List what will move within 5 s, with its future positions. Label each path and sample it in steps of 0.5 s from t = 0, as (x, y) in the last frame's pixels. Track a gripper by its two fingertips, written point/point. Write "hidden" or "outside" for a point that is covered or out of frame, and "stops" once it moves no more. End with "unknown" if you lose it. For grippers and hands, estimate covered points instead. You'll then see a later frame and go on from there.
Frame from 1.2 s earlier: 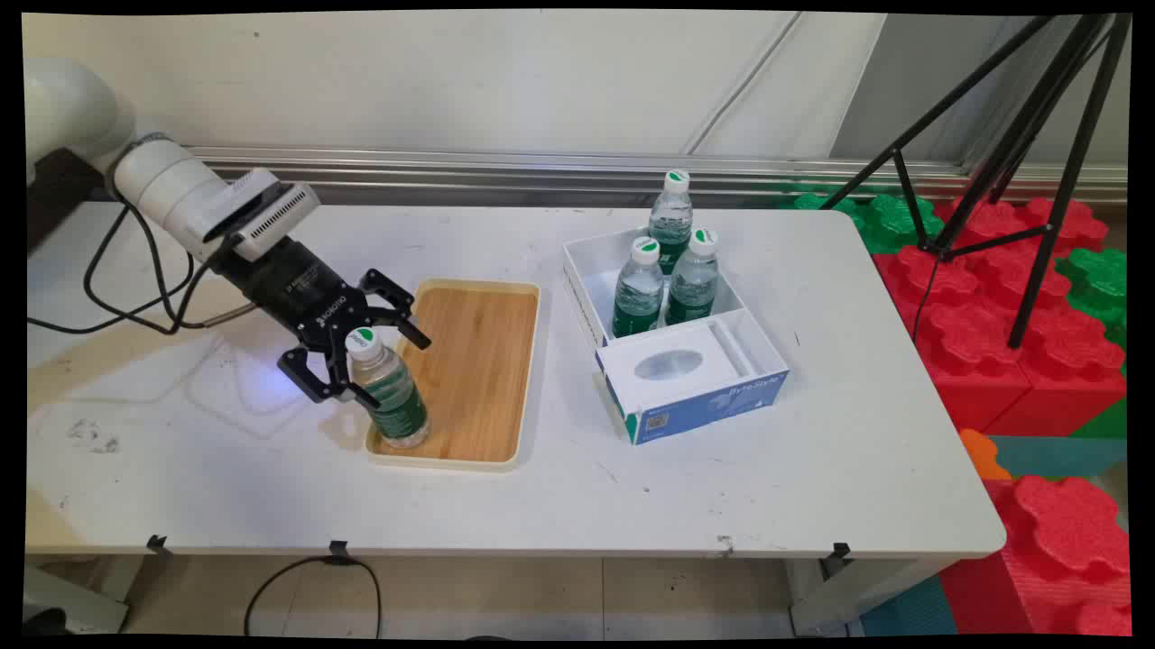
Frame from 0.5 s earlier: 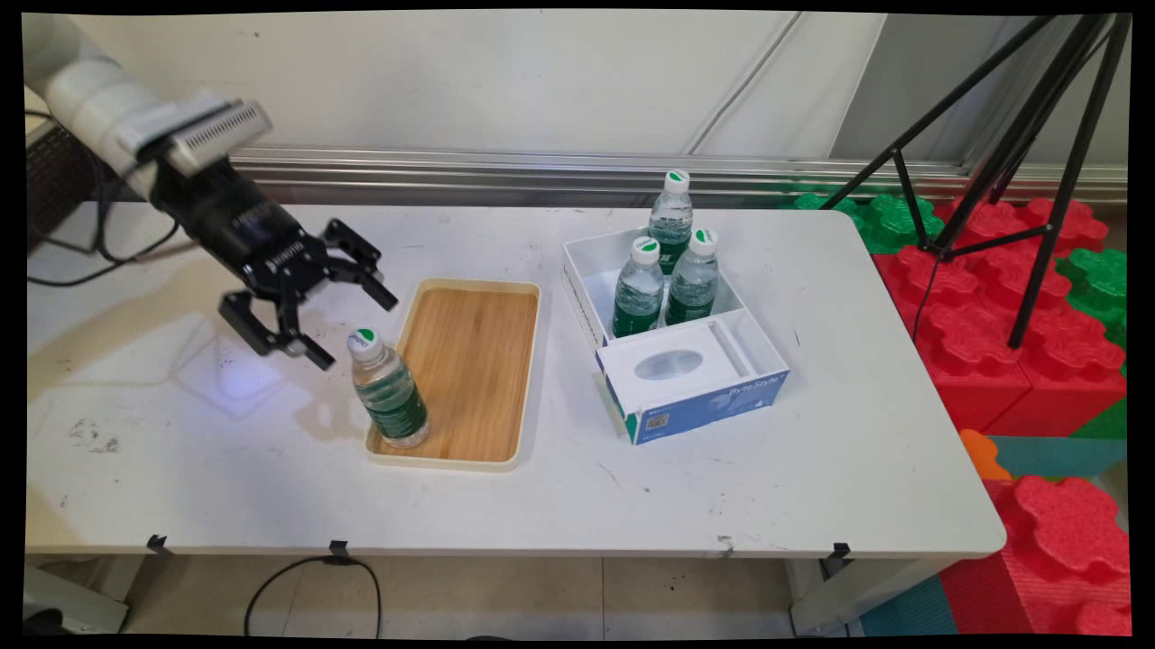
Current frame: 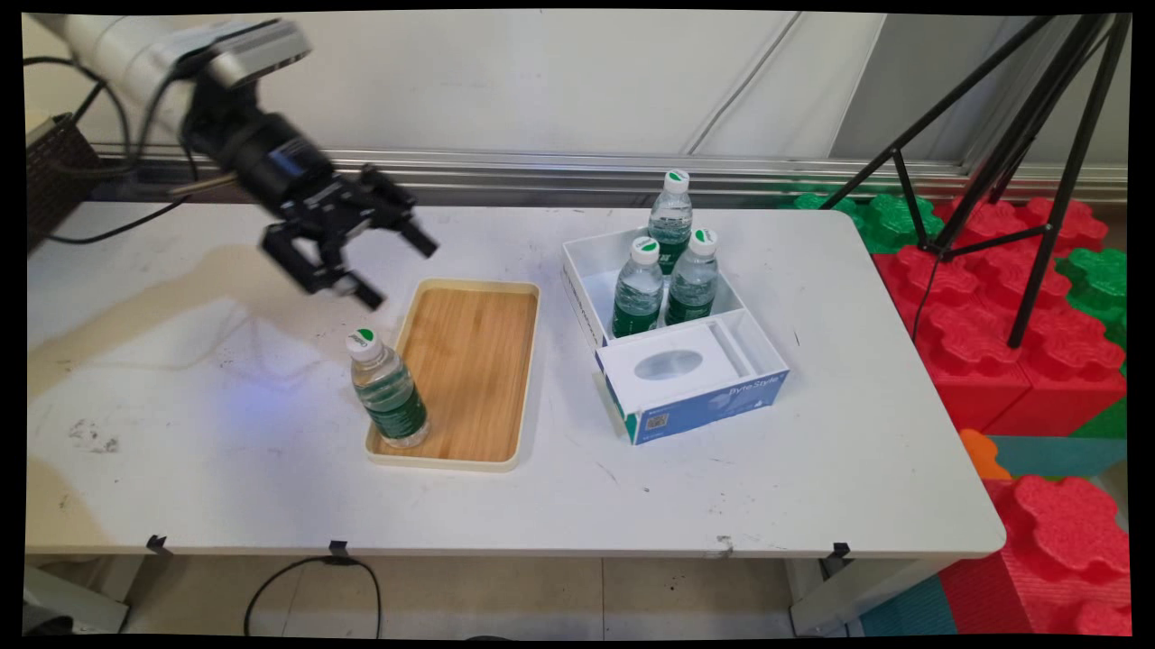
water bottle with green label: (637, 297) (637, 297) (638, 298) (638, 299) (639, 299) (638, 289) (630, 267) (601, 237) (530, 259) (506, 299) (497, 331)
black two-finger gripper: (377, 303)/(431, 251) (511, 294)/(538, 243) (569, 299)/(587, 251) (608, 308)/(620, 263) (646, 316)/(654, 274) (652, 308)/(659, 269) (647, 283)/(652, 245) (617, 254)/(623, 218) (540, 280)/(556, 245) (514, 320)/(535, 288) (503, 350)/(527, 320)

